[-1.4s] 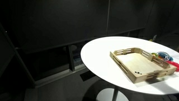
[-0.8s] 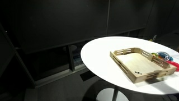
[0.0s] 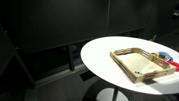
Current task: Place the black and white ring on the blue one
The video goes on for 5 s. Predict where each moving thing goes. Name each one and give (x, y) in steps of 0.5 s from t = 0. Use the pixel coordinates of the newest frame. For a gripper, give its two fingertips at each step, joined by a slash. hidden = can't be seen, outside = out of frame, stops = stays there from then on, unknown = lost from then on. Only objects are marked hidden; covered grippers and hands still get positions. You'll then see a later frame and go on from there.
black and white ring: (139, 74) (139, 74) (139, 74) (139, 74) (139, 74) (139, 74) (139, 74) (139, 74) (138, 73) (137, 72) (136, 70)
gripper: outside/(174, 20) (170, 27)/(160, 28) (165, 36)/(156, 37) (165, 36)/(156, 38) (156, 46)/(148, 48) (147, 56)/(140, 60) (143, 62)/(137, 68) (141, 64)/(136, 71) (140, 66)/(135, 73) (138, 68)/(136, 73) (137, 69)/(136, 70)

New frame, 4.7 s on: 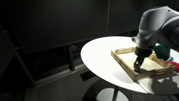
black and white ring: (137, 72) (137, 66) (142, 57) (152, 51) (162, 47) (166, 51) (165, 55) stops
gripper: (137, 69)/(136, 71) (138, 65)/(137, 66) (144, 55)/(143, 55) (155, 49)/(154, 50) (165, 47)/(164, 47) (172, 48)/(169, 49) (176, 47)/(167, 50) (175, 46)/(165, 49) (178, 36)/(169, 38) outside/(176, 21) outside/(176, 14)

